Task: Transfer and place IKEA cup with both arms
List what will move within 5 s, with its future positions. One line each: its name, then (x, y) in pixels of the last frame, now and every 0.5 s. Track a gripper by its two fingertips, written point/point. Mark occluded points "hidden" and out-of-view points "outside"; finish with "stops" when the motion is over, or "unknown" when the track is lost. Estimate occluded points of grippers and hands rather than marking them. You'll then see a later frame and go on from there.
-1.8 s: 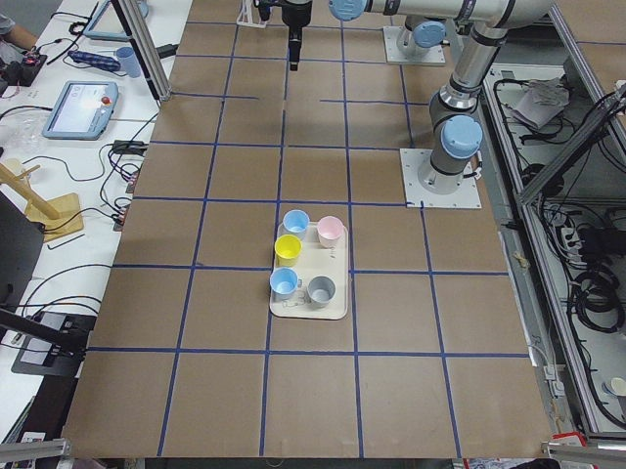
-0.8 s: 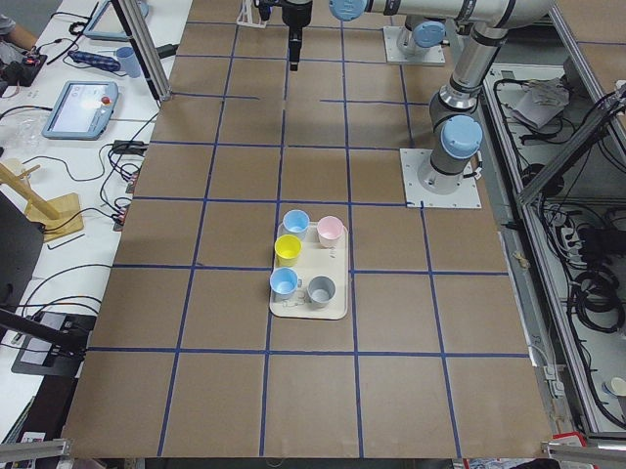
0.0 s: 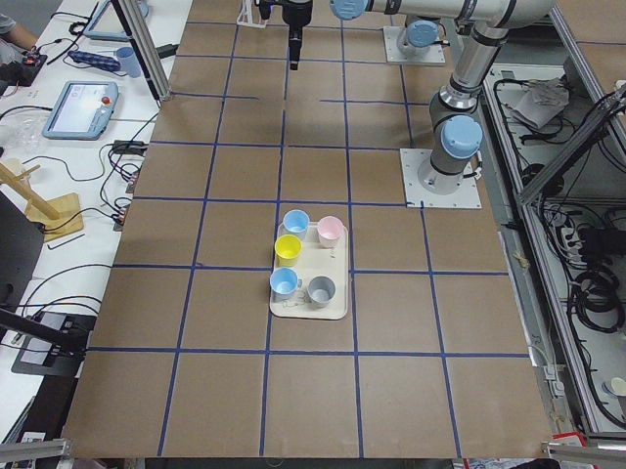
robot's right gripper: outside outside outside outside outside stops

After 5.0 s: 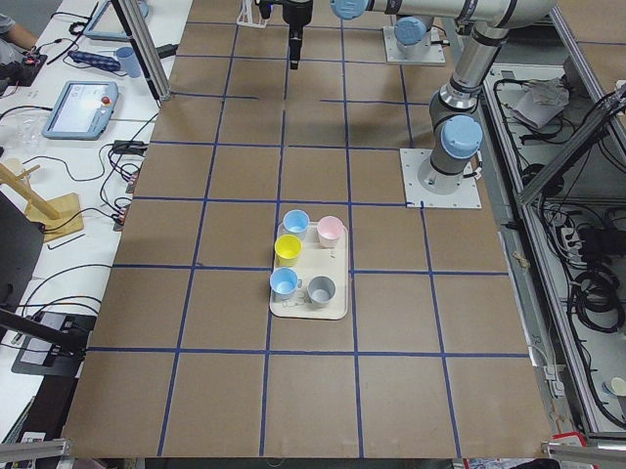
robot's left gripper: (294, 70)/(295, 51) (294, 71)/(293, 48) (294, 70)/(291, 41) (296, 50)/(290, 18) (295, 27)/outside (295, 24)/outside (294, 20)/outside (298, 19)/outside (300, 16)/outside (298, 12)/outside (297, 8)/outside
robot's right gripper: outside outside outside outside outside outside outside outside/(297, 3) outside/(299, 11) outside/(302, 14) outside/(305, 16)

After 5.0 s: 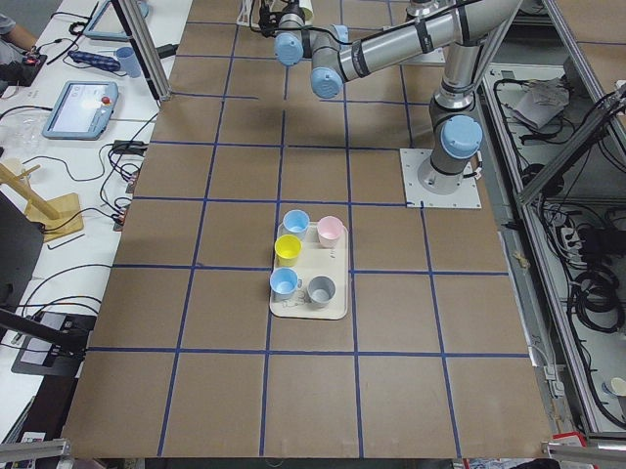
cream plastic cup: (302, 11) (301, 9) (300, 7) hidden hidden hidden (301, 52) (305, 77) (312, 120) (319, 162) (325, 205)
robot's left gripper: (297, 7)/outside (297, 2)/outside outside outside (294, 2)/(294, 1) (285, 10)/(285, 8) (295, 30)/(295, 29) (309, 68)/(309, 67) (319, 110)/(320, 110) (326, 161)/(327, 160) (337, 204)/(337, 204)
robot's right gripper: outside/(305, 16) outside/(305, 15) outside/(306, 16) outside/(305, 11) outside outside outside outside outside outside outside

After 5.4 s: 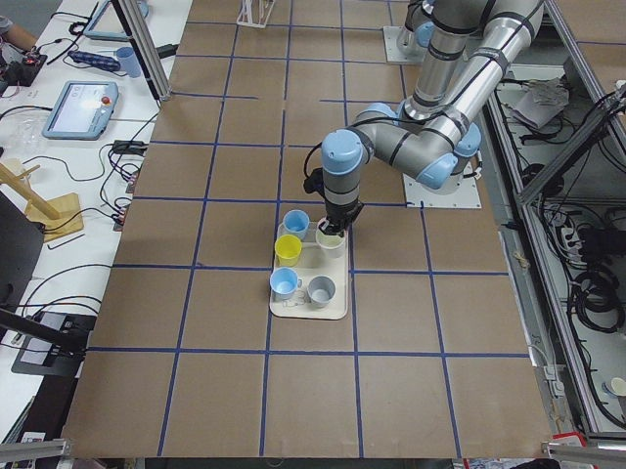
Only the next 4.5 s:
cream plastic cup: (331, 241) (329, 252) (329, 259) (330, 264) stops
robot's left gripper: (341, 232)/(342, 232) (340, 250)/(341, 250) (342, 257)/(343, 256) (341, 261)/(342, 260) (333, 263)/(349, 256) (334, 249)/(352, 234) (321, 211)/(339, 194) (309, 156)/(325, 140) (303, 102)/(318, 86) (303, 79)/(308, 61)

